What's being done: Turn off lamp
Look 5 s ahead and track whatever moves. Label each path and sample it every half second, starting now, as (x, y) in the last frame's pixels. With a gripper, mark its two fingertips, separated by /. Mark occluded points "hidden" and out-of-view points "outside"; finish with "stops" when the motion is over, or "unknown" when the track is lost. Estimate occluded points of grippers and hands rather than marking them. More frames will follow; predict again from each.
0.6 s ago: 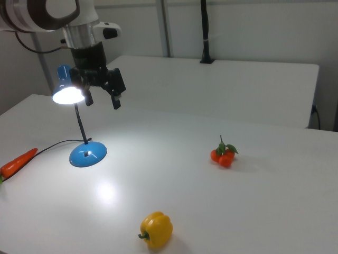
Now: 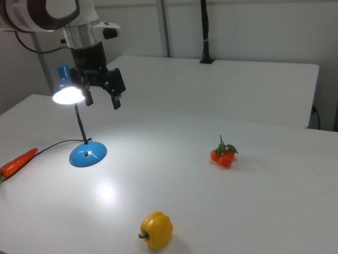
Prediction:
gripper: (117, 108)/(92, 105) (117, 108)/(92, 105) (113, 111)/(98, 109) (106, 111)/(106, 111) (100, 113)/(100, 113) (92, 126)/(91, 126) (89, 137)/(89, 137) (88, 148)/(88, 148) (87, 152)/(87, 152) (88, 154)/(87, 154) (88, 155)/(88, 155)

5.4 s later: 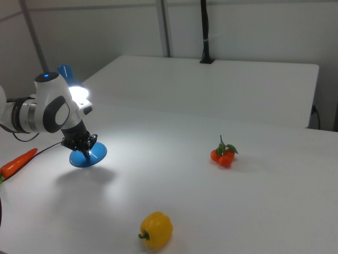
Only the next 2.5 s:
gripper: (88, 155)/(88, 155) (87, 159)/(87, 159) (89, 165)/(89, 165) (103, 149)/(103, 149) (107, 117)/(103, 116) (117, 108)/(97, 106)

